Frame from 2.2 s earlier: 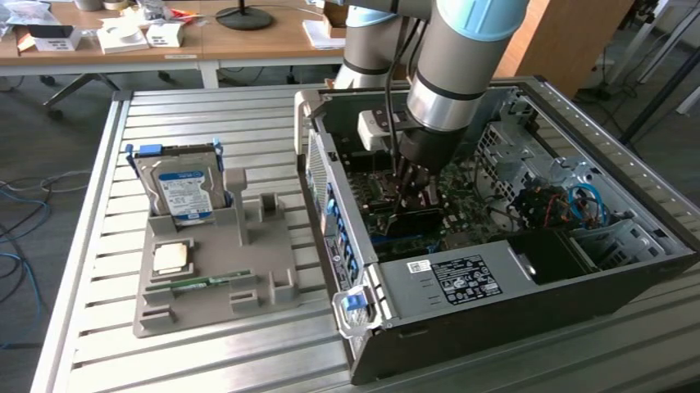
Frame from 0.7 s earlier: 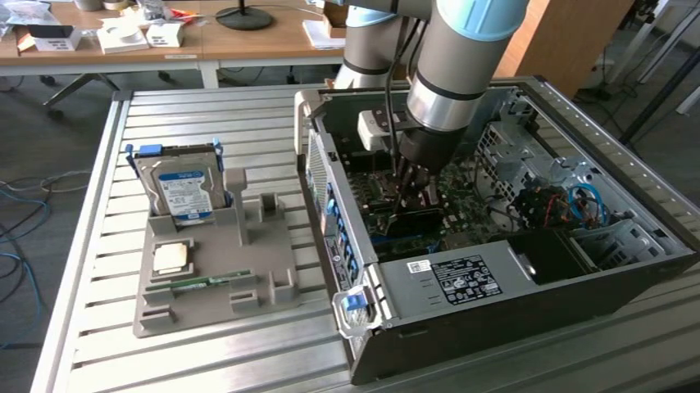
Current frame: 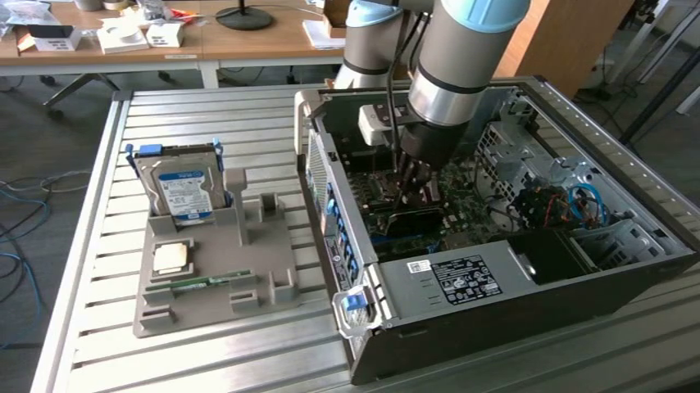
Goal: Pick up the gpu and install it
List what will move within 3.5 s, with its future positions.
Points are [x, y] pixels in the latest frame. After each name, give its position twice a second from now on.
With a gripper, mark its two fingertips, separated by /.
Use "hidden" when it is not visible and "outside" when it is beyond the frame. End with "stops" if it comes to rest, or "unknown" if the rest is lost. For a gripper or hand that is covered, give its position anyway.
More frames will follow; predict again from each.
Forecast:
gripper: [377, 221]/[377, 221] [378, 217]/[379, 217] [380, 212]/[380, 213] [382, 208]/[382, 209] [384, 204]/[384, 204] [385, 199]/[385, 200] [387, 195]/[387, 196] [387, 194]/[388, 194]

